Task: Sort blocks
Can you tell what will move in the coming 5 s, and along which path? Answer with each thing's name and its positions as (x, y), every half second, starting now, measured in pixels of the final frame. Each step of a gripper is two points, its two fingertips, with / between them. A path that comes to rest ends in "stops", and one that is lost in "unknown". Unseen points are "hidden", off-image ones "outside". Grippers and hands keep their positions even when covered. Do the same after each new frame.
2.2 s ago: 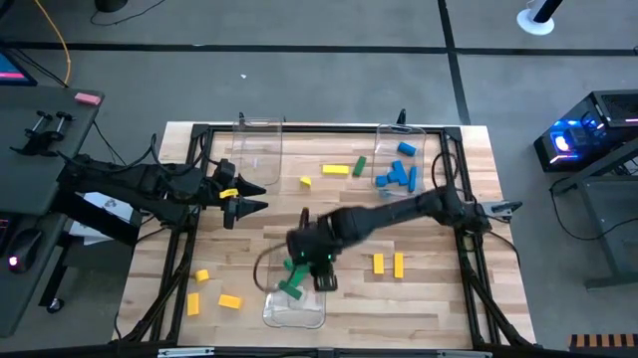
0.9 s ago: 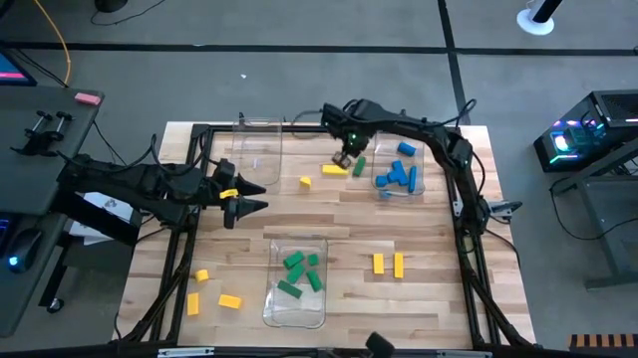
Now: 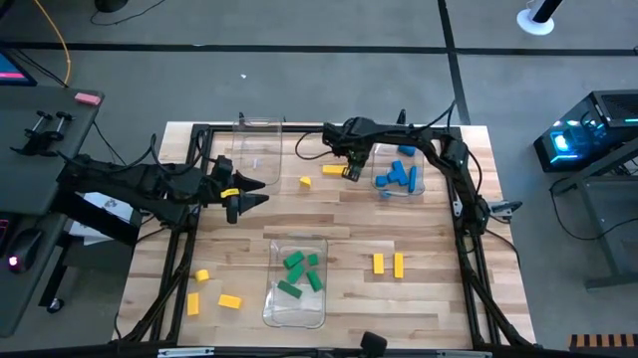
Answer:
robot's right gripper: (359, 162)/(359, 162) (357, 172)/(357, 172) (349, 209)/(349, 209) (333, 243)/(333, 243) (343, 227)/(343, 227) (345, 229)/(345, 229) (343, 231)/(337, 222) (348, 237)/(339, 226) (337, 235)/(328, 224) (344, 237)/(336, 227) (347, 226)/(345, 220)

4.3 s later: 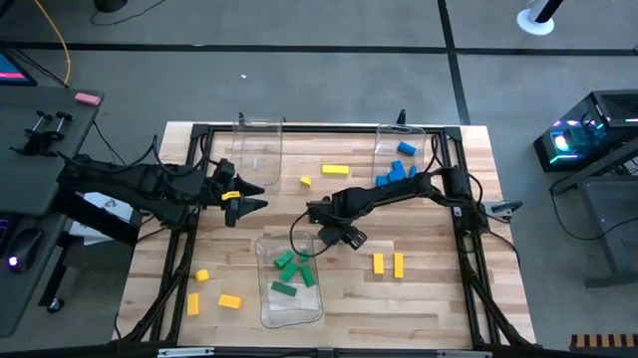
green rectangular block: hidden hidden (318, 228) (303, 259) (291, 283) stops
robot's left gripper: (264, 192)/(267, 202) (265, 192)/(267, 202) (265, 191)/(267, 202) (264, 190)/(267, 200) (264, 191)/(267, 201) (261, 225)/(261, 237) (227, 282)/(227, 297) (217, 288)/(214, 303) (224, 291)/(221, 306) (231, 299)/(230, 314) (233, 293)/(234, 308)
robot's right gripper: (340, 237)/(331, 227) (347, 233)/(344, 228) (327, 232)/(325, 225) (302, 265)/(298, 257) (295, 252)/(291, 236) (330, 224)/(331, 209) (361, 210)/(365, 195) (363, 213)/(370, 201) (358, 215)/(365, 203) stops

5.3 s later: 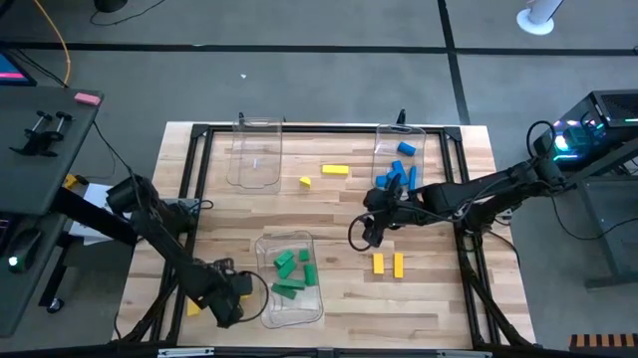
yellow rectangular block: hidden (237, 201) (251, 146) (258, 154) stops
small yellow cube: hidden (201, 275) (201, 275) (201, 275) hidden (201, 275) (201, 275) hidden hidden hidden (268, 165)
robot's left gripper: (236, 290)/(237, 299) (238, 200)/(242, 205) (248, 150)/(255, 156) (256, 185)/(263, 196) (201, 253)/(209, 267) (198, 262)/(203, 276) (194, 262)/(198, 277) (200, 269)/(203, 281) (230, 267)/(231, 272) (253, 159)/(258, 163) (259, 165)/(270, 174)
robot's right gripper: (358, 219)/(364, 207) (362, 220)/(368, 208) (345, 208)/(352, 198) (344, 212)/(351, 201) (347, 213)/(354, 202) (345, 203)/(352, 193) stops

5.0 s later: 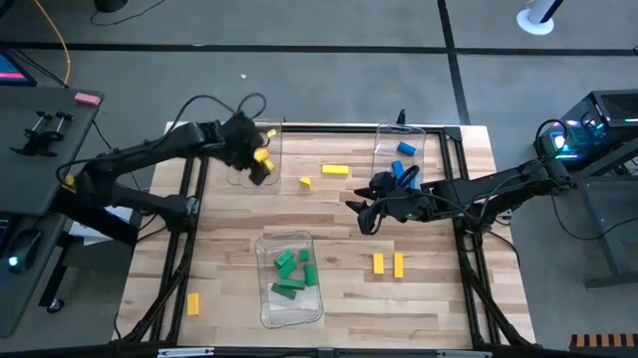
clear plastic container: (289, 279) (289, 279) (289, 279) (290, 278) (292, 277) (293, 275) (296, 274) stops
thick green block: (284, 259) (284, 259) (284, 259) (286, 257) (289, 256) (291, 255) (295, 252) (299, 250) stops
small green cube: (303, 256) (303, 256) (303, 256) (305, 255) (308, 254) (310, 254) (315, 254) (319, 254) stops
green rectangular block: (287, 268) (287, 268) (287, 268) (289, 267) (291, 266) (293, 265) (297, 263) stops
yellow rectangular block: (192, 304) (192, 304) hidden hidden hidden (241, 275) (248, 267) (254, 259) stops
robot's left gripper: (259, 165)/(270, 174) (216, 263)/(220, 281) (189, 287)/(190, 298) (188, 298)/(188, 298) (204, 299)/(204, 299) (243, 268)/(243, 268) (260, 245)/(260, 245) (257, 236)/(257, 236) (263, 242)/(263, 242) (270, 244)/(268, 248) (281, 241)/(269, 255)
robot's right gripper: (346, 203)/(353, 193) (348, 205)/(355, 195) (349, 201)/(357, 192) (349, 203)/(356, 193) (352, 205)/(359, 195) (351, 205)/(359, 195) (347, 207)/(354, 197) (344, 207)/(351, 197) (345, 224)/(351, 214) (340, 241)/(346, 232) (341, 249)/(347, 239)

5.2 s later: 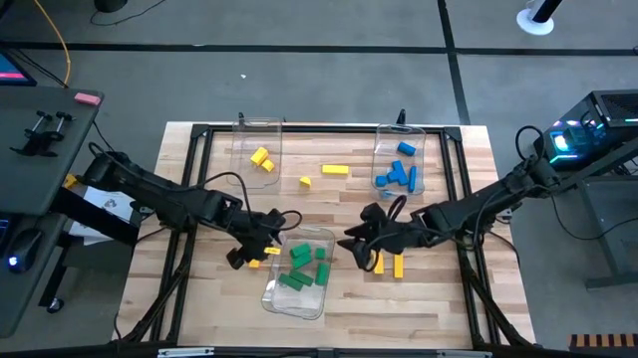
robot's left gripper: (281, 244)/(268, 257) (280, 242)/(268, 256) (281, 250)/(268, 262) (277, 237)/(266, 249) (265, 249)/(253, 259) (261, 257)/(248, 262) (253, 257)/(247, 261) (260, 213)/(259, 218) (259, 156)/(262, 159) (264, 147)/(274, 158) (285, 167)/(291, 178)
robot's right gripper: (338, 242)/(344, 233) (338, 246)/(344, 237) (338, 244)/(344, 235) (337, 241)/(343, 232) (338, 241)/(344, 231) (338, 240)/(344, 231) (338, 240)/(344, 231) (337, 240)/(344, 231) (335, 234)/(342, 225) (333, 232)/(339, 223) (371, 267)/(382, 262)

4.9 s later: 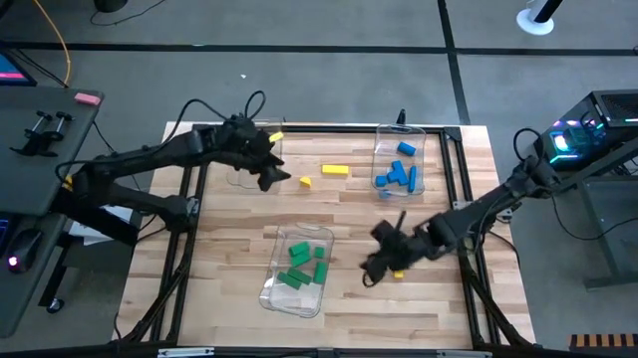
yellow rectangular block: hidden hidden hidden hidden (272, 166) (261, 163) (247, 159) stops
robot's left gripper: (284, 164)/(290, 175) (290, 170)/(296, 181) (289, 172)/(295, 183) (289, 177)/(291, 189) (243, 146)/(237, 161) (242, 142)/(238, 155) (242, 142)/(239, 156) (246, 145)/(243, 159) (246, 145)/(243, 159) (246, 145)/(244, 159) (245, 139)/(244, 153)
robot's right gripper: (359, 265)/(366, 258) (366, 269)/(378, 268) (372, 262)/(385, 262) (367, 255)/(375, 253) (290, 188)/(296, 185) (246, 167)/(253, 162) (274, 150)/(286, 136) (353, 237)/(358, 216) (386, 267)/(406, 268) (384, 264)/(404, 264) (375, 254)/(381, 253)

